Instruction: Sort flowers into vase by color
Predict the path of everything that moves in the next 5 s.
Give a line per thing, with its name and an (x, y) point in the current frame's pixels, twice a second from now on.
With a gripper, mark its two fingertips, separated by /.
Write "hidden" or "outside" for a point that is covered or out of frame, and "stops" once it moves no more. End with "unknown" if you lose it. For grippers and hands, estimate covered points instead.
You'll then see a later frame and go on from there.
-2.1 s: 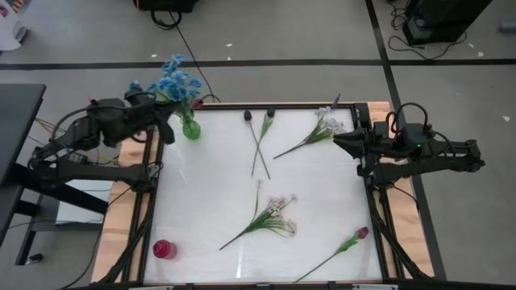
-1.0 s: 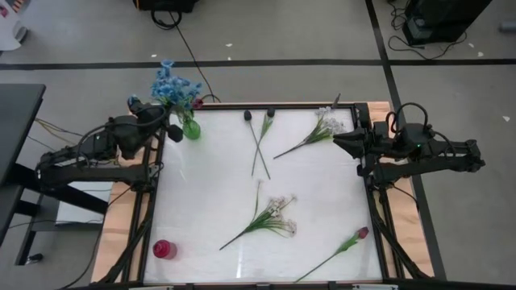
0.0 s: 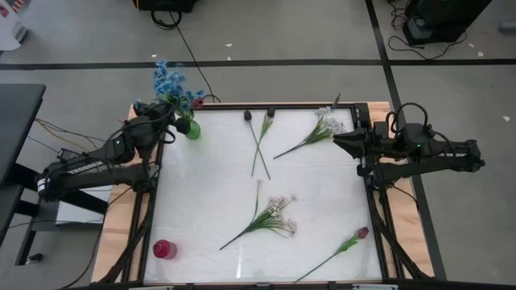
blue flower bunch: (171, 93) (170, 94) (175, 98) (178, 102) stops
robot's left gripper: (175, 99)/(175, 99) (169, 106)/(172, 106) (178, 114)/(185, 116) (177, 120)/(189, 125) (177, 144)/(187, 150) (188, 168)/(195, 174) (204, 175)/(208, 184) (224, 175)/(227, 185) (228, 177)/(232, 185) stops
robot's right gripper: (333, 141)/(333, 137) (333, 141)/(333, 137) (333, 141)/(333, 137) (333, 141)/(333, 137) (333, 141)/(333, 137) (333, 141)/(333, 137) (333, 141)/(333, 137) (338, 130)/(337, 127) (352, 116)/(350, 113) (287, 174)/(287, 172) (324, 239)/(325, 237)

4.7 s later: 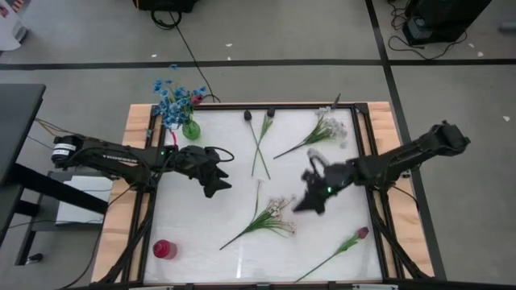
red tulip: (340, 249) (340, 249) (340, 249) (340, 249) (340, 255) (325, 250) (299, 217) (281, 184) (280, 179) stops
robot's left gripper: (228, 177)/(231, 187) (226, 177)/(230, 186) (225, 176)/(230, 185) (223, 175)/(228, 183) (225, 176)/(228, 181) (238, 173)/(239, 179) (242, 175)/(240, 184) (253, 172)/(252, 184) (271, 170)/(270, 182) (270, 167)/(270, 173) (269, 171)/(269, 171)
robot's right gripper: (294, 213)/(294, 211) (343, 236)/(343, 233) (354, 246)/(350, 237) (357, 244)/(352, 236) (361, 250)/(360, 248) (344, 259)/(344, 258) (300, 223)/(301, 223) (284, 193)/(285, 194) (283, 186)/(283, 187) stops

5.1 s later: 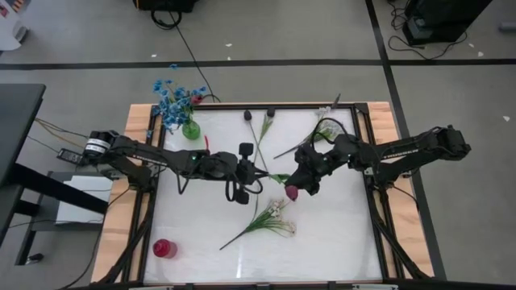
red tulip: (277, 179) (279, 173) (281, 168) (267, 153) (250, 135) (231, 121) (220, 121) (216, 121) (196, 111) (177, 111) (192, 126)
robot's left gripper: (267, 172)/(267, 173) (269, 169)/(269, 169) (269, 159)/(269, 159) (262, 160)/(262, 160) (253, 141)/(253, 141) (234, 131)/(234, 131) (224, 133)/(224, 134) (222, 134)/(222, 134) (200, 120)/(200, 120) (175, 115)/(175, 115) (196, 135)/(196, 135)
robot's right gripper: (286, 185)/(286, 189) (292, 156)/(287, 160) (294, 170)/(290, 174) (321, 184)/(312, 192) (320, 154)/(304, 153) (304, 130)/(298, 124) (306, 107)/(306, 105) (313, 108)/(313, 105) stops

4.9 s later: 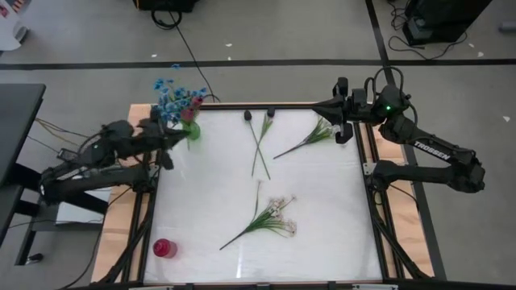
red tulip: (187, 126) (212, 129) (222, 131) (223, 131) (217, 129) (207, 112) (200, 107) (193, 101) (191, 101) (191, 104) (191, 108)
robot's left gripper: (190, 132)/(190, 132) (210, 135)/(210, 135) (219, 136)/(219, 136) (220, 138)/(220, 138) (220, 137)/(220, 137) (208, 115)/(208, 116) (199, 111)/(200, 112) (189, 102)/(190, 102) (190, 104)/(191, 105) (191, 110)/(192, 111) (192, 114)/(194, 115)

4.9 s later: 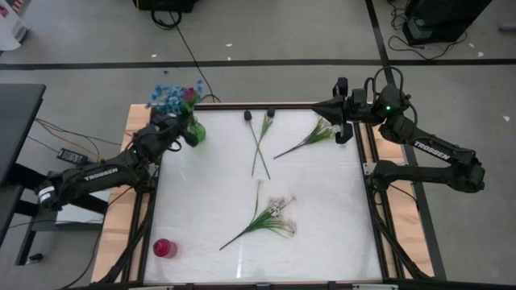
red tulip: (190, 106) (196, 116) (199, 121) (199, 121) (197, 119) stops
robot's left gripper: (190, 111)/(192, 113) (194, 118)/(198, 122) (197, 120)/(202, 125) (197, 121)/(197, 121) (195, 122)/(197, 124) (190, 121)/(197, 129) (187, 139)/(191, 149) (201, 160)/(205, 169) (227, 187)/(231, 195) (237, 219)/(242, 224) (250, 220)/(253, 226)

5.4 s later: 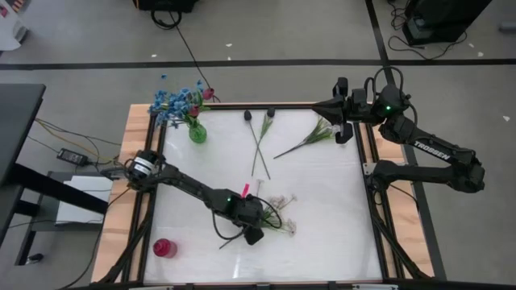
white flower bunch: (265, 219) (260, 215) (232, 211) (203, 206) (170, 206) (149, 213) (148, 219) (134, 259) (132, 261) (134, 252) (135, 246)
robot's left gripper: (249, 220)/(254, 227) (247, 217)/(248, 218) (224, 202)/(225, 202) (198, 202)/(198, 202) (163, 210)/(163, 210) (141, 222)/(140, 223) (147, 223)/(147, 223) (143, 265)/(142, 266) (142, 255)/(141, 255) (141, 243)/(140, 243) (143, 242)/(143, 242)

